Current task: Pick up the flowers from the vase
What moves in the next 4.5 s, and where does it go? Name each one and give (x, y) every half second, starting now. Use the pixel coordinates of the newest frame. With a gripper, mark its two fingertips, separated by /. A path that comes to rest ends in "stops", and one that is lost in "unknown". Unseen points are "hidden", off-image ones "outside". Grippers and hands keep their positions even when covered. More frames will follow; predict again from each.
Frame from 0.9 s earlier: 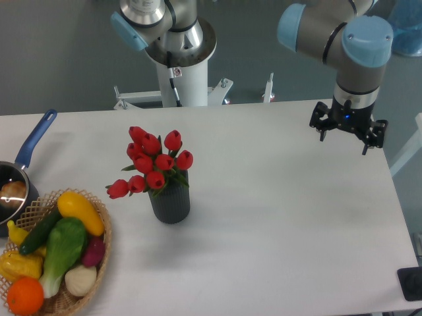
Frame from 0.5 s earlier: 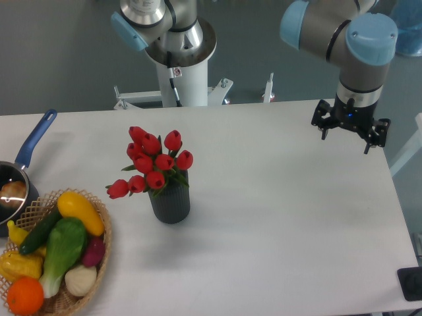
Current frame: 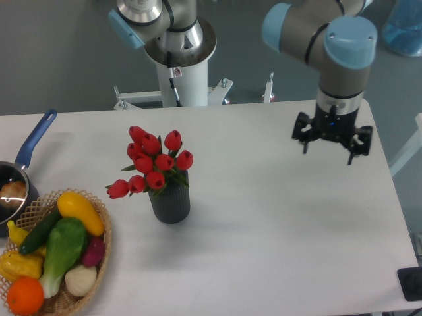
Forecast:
red tulip bouquet: (156, 166) (156, 166) (156, 166) (154, 166) (155, 164) (153, 155) (147, 132) (184, 126) (233, 126) (280, 133)
gripper: (350, 157)/(310, 148) (284, 176)/(247, 161) (213, 173)/(187, 148) (176, 181)/(152, 151) (163, 175)/(158, 168) (164, 167)/(164, 167) (154, 145)/(154, 145) (160, 121)/(160, 121) (214, 108)/(214, 108) (283, 140)/(283, 140)

